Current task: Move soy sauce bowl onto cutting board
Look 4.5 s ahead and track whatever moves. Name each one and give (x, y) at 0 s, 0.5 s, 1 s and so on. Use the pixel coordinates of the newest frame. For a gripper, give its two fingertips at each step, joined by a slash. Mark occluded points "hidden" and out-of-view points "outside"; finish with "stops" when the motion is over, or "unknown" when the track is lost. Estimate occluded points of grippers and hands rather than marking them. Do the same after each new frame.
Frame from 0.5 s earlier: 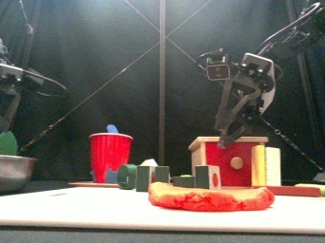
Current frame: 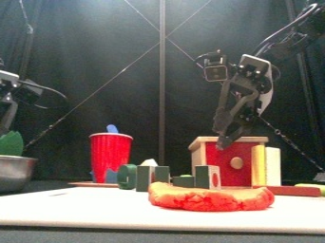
stainless steel bowl: (7, 173) (13, 169) (19, 165) (24, 161) (46, 140) (72, 140) (90, 160) (96, 169) (98, 169) (100, 169)
toy vegetable with green leaves: (8, 151) (18, 148) (28, 146) (38, 143) (57, 121) (80, 118) (99, 132) (105, 140) stops
left gripper: (0, 160)/(0, 163) (4, 158)/(2, 161) (8, 156)/(4, 158) (12, 154)/(6, 156) (34, 131)/(25, 134) (56, 129)/(46, 131) (72, 146)/(62, 148) (80, 149)/(71, 152) (87, 137)/(80, 143) (92, 130)/(85, 137)
right gripper: (216, 132)/(218, 149) (216, 133)/(218, 149) (215, 134)/(217, 150) (215, 134)/(217, 151) (215, 123)/(217, 141) (217, 120)/(219, 138) (220, 123)/(222, 141) stops

